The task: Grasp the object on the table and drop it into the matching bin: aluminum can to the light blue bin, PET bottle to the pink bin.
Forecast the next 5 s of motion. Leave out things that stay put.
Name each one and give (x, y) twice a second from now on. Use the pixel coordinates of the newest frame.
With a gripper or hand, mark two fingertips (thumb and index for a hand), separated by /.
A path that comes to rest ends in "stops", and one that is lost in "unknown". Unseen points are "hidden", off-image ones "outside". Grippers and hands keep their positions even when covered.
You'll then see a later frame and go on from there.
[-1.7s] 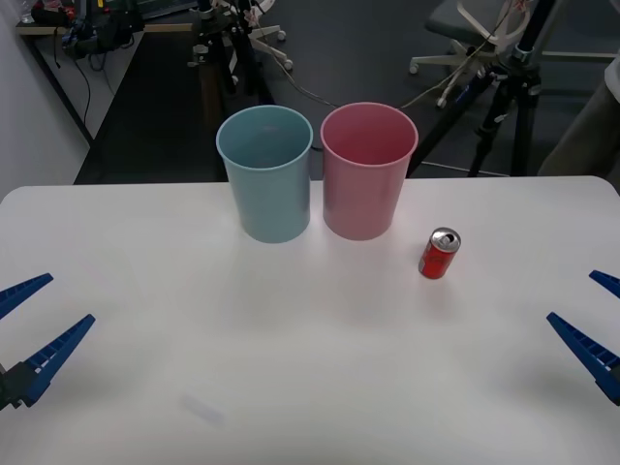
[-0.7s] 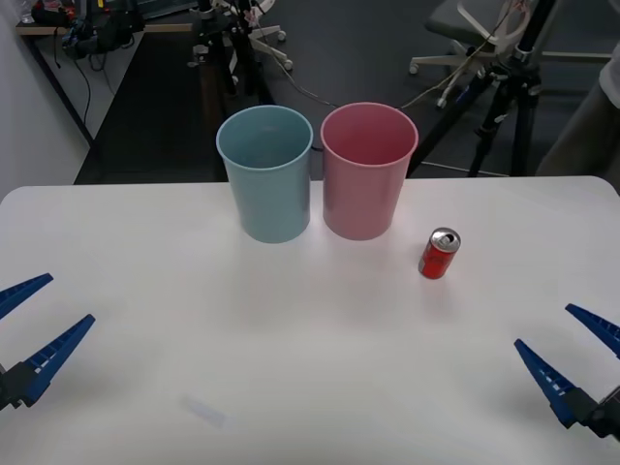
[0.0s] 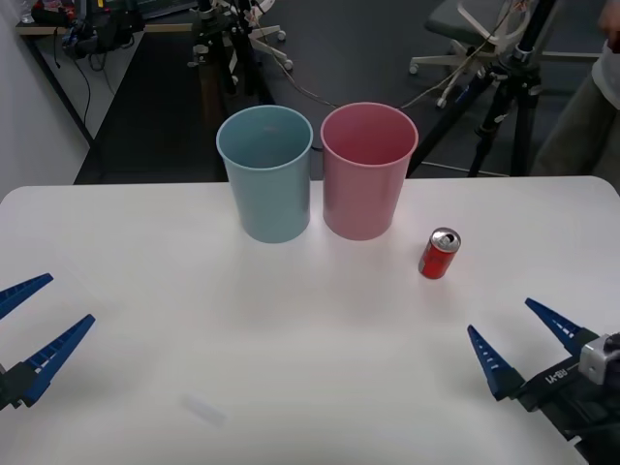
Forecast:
human hand: (618, 21)/(612, 38) (616, 17)/(607, 36) (613, 13)/(603, 35) (611, 10)/(599, 32) (608, 7)/(596, 30) (607, 6)/(595, 28) (606, 5)/(595, 26) (605, 5)/(594, 24) (606, 4)/(596, 24) (607, 3)/(598, 22) (611, 5)/(605, 24)
robot's right gripper: (477, 330)/(530, 305) (443, 312)/(496, 294) (430, 294)/(479, 278) (428, 277)/(478, 263) (420, 267)/(470, 255) (412, 258)/(460, 247) (406, 250)/(454, 239) (410, 249)/(449, 239) (428, 244)/(432, 243) (431, 239)/(434, 239) (424, 235)/(428, 233)

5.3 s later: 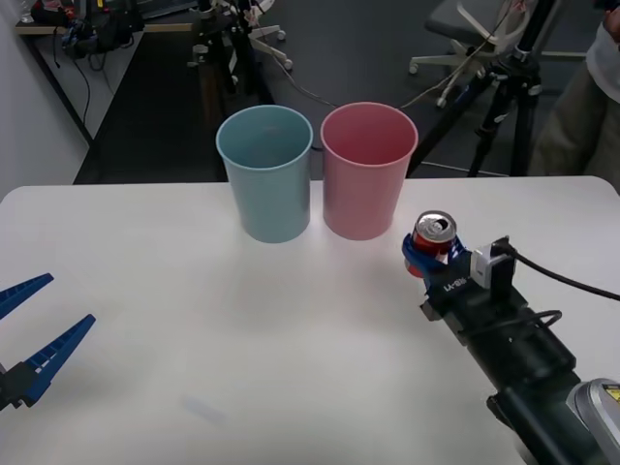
red aluminum can: (429, 245) (407, 219) (381, 174) (329, 123) (290, 93) (274, 85) (271, 110) (268, 137) (265, 164) stops
human hand: (616, 14)/(616, 37) (616, 4)/(616, 21) outside outside outside outside outside outside outside outside outside
robot's right gripper: (416, 231)/(420, 229) (393, 207)/(397, 205) (364, 162)/(368, 161) (314, 109)/(318, 108) (277, 82)/(281, 80) (262, 74)/(266, 73) (262, 77)/(267, 75) (242, 84)/(290, 67) (238, 85)/(295, 65) (249, 84)/(307, 63) (292, 118)/(349, 89)

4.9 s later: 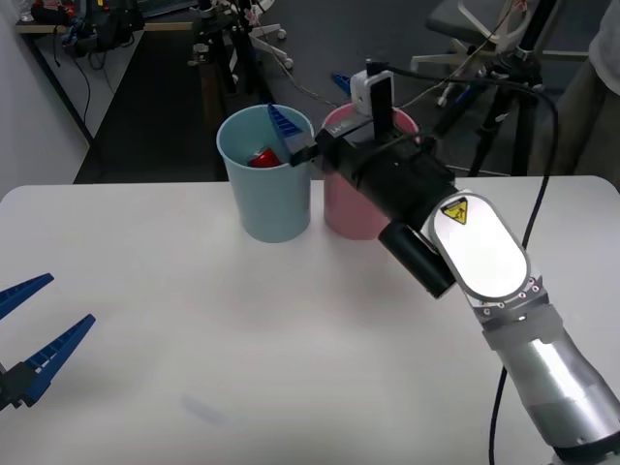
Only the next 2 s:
robot's right gripper: (274, 107)/(331, 79) (363, 154)/(418, 123) (468, 200)/(518, 165) (548, 257)/(591, 216) (582, 311)/(618, 267)

